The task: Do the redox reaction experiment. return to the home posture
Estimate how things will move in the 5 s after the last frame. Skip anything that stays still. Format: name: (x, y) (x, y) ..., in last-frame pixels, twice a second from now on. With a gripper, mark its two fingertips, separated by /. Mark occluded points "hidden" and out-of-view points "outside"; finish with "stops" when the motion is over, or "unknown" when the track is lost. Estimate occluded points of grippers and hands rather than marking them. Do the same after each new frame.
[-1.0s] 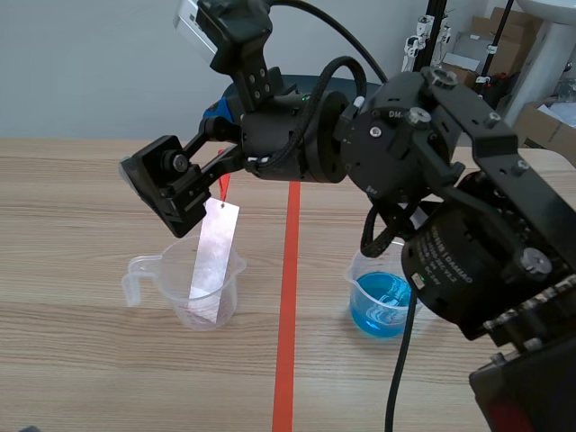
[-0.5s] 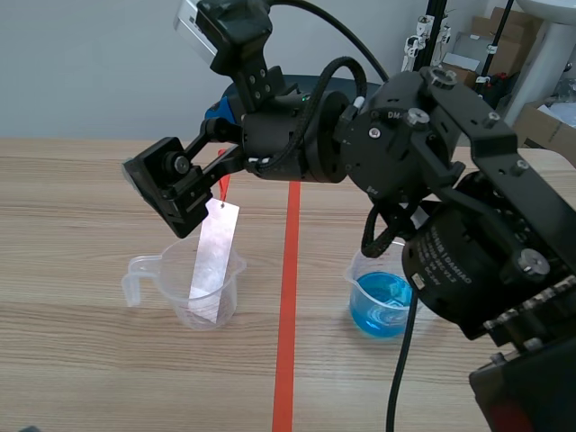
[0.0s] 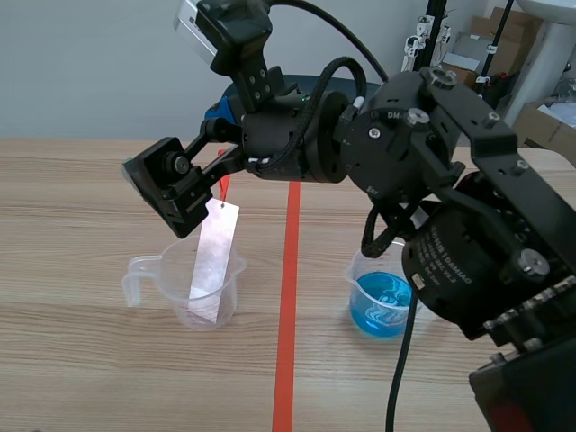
robot's left gripper: outside/(16, 429) outside/(1, 381) outside/(38, 255) outside/(50, 204) (13, 125)/(85, 215) (19, 134)/(90, 224) (16, 114)/(94, 198) (17, 118)/(95, 201) (17, 118)/(95, 200) (18, 120)/(95, 202) (21, 140)/(98, 220)
robot's right gripper: (135, 167)/(210, 119) (142, 166)/(215, 117) (221, 176)/(280, 110) (311, 219)/(368, 136) (374, 203)/(431, 120) (438, 194)/(516, 127) (473, 180)/(565, 117) (487, 170)/outside (479, 189)/(566, 121) stops

